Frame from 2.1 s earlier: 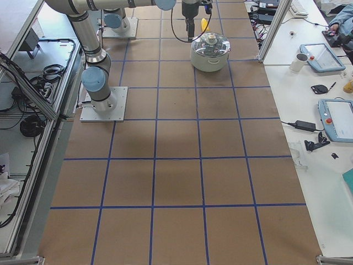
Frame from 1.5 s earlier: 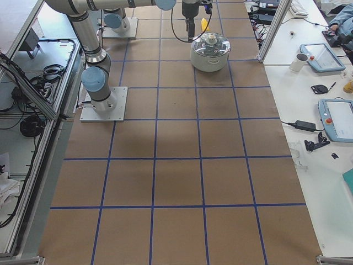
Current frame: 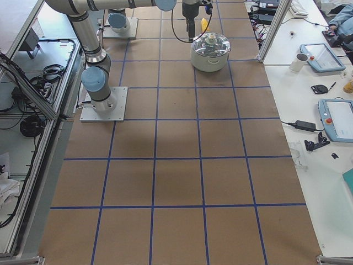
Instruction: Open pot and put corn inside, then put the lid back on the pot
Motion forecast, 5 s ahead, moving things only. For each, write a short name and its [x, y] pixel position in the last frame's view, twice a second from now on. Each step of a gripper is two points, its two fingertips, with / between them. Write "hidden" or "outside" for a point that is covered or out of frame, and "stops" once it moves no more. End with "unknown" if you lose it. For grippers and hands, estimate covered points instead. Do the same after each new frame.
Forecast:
glass pot lid: [211, 44] [211, 44] [211, 44] [211, 44] [211, 44] [211, 44] [211, 42] [212, 40] [210, 38] [204, 35] [198, 37]
yellow corn cob: [205, 25] [205, 25] [205, 25] [205, 25] [205, 25] [205, 25] [205, 24] [205, 22] [207, 17] [211, 10] [212, 15]
robot's left gripper: outside/[196, 1] [208, 2]/[198, 5] [209, 12]/[199, 14] [207, 19]/[197, 20] [206, 23]/[196, 24] [207, 24]/[197, 25] [208, 25]/[198, 26] [206, 27]/[200, 27] [207, 21]/[202, 21] [210, 7]/[206, 8] [211, 12]/[207, 14]
robot's right gripper: [189, 33]/[191, 43] [196, 34]/[199, 44] [212, 33]/[214, 42] [213, 32]/[213, 41] [212, 34]/[213, 43] [212, 36]/[213, 44] [212, 38]/[212, 44] [213, 37]/[213, 42] [212, 30]/[213, 35] [205, 26]/[206, 31] [195, 27]/[196, 32]

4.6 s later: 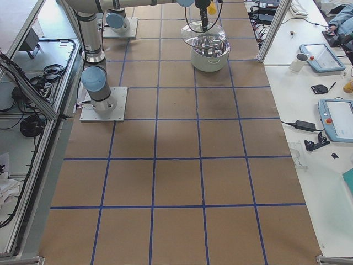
glass pot lid: [203, 34] [196, 37] [190, 40] [190, 41] [190, 41] [190, 41] [191, 40] [195, 39] [201, 39] [207, 39] [211, 39]
yellow corn cob: [211, 8] [213, 17] [214, 25] [213, 33] [212, 41] [211, 48] [210, 50] stops
robot's left gripper: [211, 6]/[206, 8] [211, 14]/[207, 16] [213, 24]/[210, 27] [212, 37]/[208, 40] [211, 42]/[207, 44] [213, 41]/[205, 45] [213, 31]/[203, 37] [210, 10]/[202, 16] outside/[203, 6] outside outside/[194, 0]
robot's right gripper: [203, 26]/[204, 32] [193, 27]/[194, 32] [192, 31]/[193, 37] [192, 32]/[193, 37] [192, 32]/[193, 37] [192, 32]/[193, 37] [192, 32]/[193, 37] [196, 30]/[198, 36] [205, 28]/[207, 33] [210, 30]/[211, 35] [212, 33]/[213, 38]

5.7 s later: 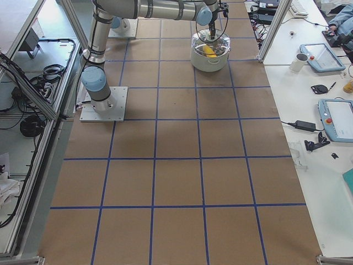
robot's right gripper: [212, 35]/[213, 40] [212, 36]/[213, 41] [212, 37]/[213, 41] [211, 37]/[213, 42] [212, 38]/[213, 43] [212, 38]/[213, 43] [212, 38]/[213, 43] [212, 38]/[213, 43] [212, 32]/[215, 41] [206, 28]/[208, 38] [194, 27]/[195, 37]

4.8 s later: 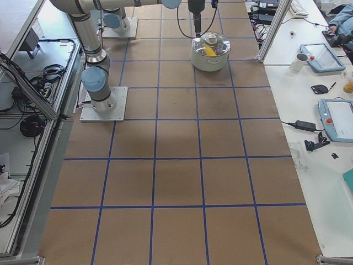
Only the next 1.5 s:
robot's right gripper: [197, 28]/[199, 38] [191, 27]/[192, 38] stops

